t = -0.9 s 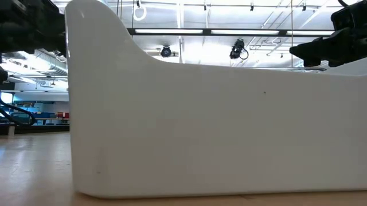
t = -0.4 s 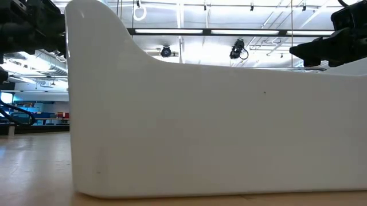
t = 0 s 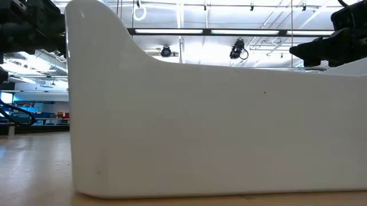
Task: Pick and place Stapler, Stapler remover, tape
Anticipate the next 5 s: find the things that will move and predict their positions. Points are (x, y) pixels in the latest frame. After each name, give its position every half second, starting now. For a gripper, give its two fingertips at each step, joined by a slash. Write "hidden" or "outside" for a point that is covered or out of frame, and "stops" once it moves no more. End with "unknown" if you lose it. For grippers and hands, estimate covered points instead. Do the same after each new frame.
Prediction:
robot's left gripper: (97, 34)/(89, 23) (97, 34)/(89, 23) (98, 34)/(89, 23) (95, 34)/(84, 26) (101, 45)/(95, 37) (101, 49)/(95, 42) stops

